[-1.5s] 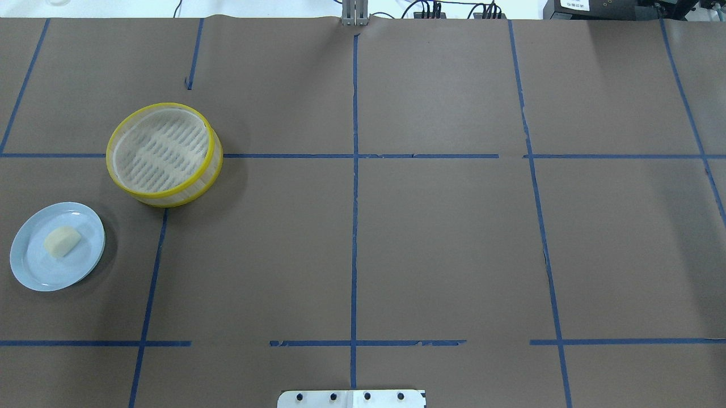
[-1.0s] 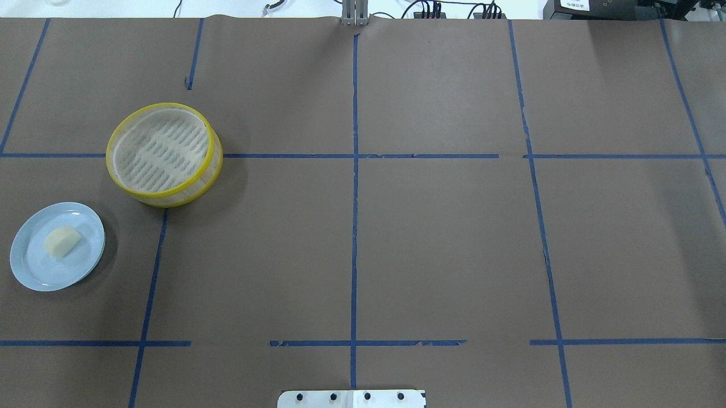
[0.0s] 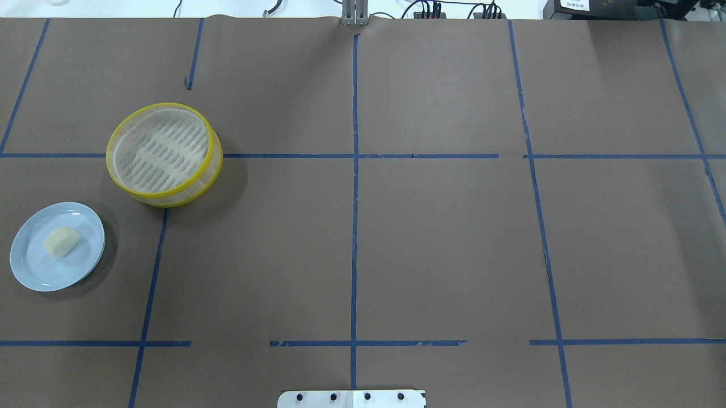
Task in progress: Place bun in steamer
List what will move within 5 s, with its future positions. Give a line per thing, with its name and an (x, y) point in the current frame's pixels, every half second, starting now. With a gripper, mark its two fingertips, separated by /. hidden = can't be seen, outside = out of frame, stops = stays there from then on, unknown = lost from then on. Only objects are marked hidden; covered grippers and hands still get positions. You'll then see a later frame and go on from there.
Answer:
white bun: (61, 241) (61, 241) (61, 241) (61, 241) (61, 241) (61, 241) (61, 241) (61, 241) (59, 238) (55, 230) (50, 222)
robot's left gripper: outside outside/(29, 169) (9, 202)/(54, 207) (26, 230)/(68, 234) (34, 242)/(76, 246) (39, 240)/(81, 244) (43, 238)/(84, 242) (43, 240)/(80, 244) (51, 242)/(76, 244) (61, 242)/(68, 243) (61, 234)/(69, 235)

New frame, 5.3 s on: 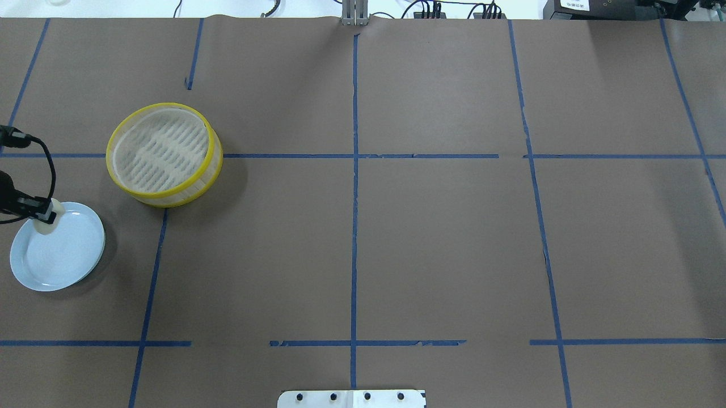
white bun: (48, 216) (63, 137) (139, 141) (155, 147) (158, 152) (160, 156) stops
robot's left gripper: (34, 205)/(43, 206) (47, 133)/(58, 134) (136, 140)/(146, 141) (156, 151)/(165, 152) (157, 155)/(166, 156) (153, 154)/(167, 156) (147, 152)/(173, 155) (120, 126)/(164, 131) outside/(39, 100) outside outside

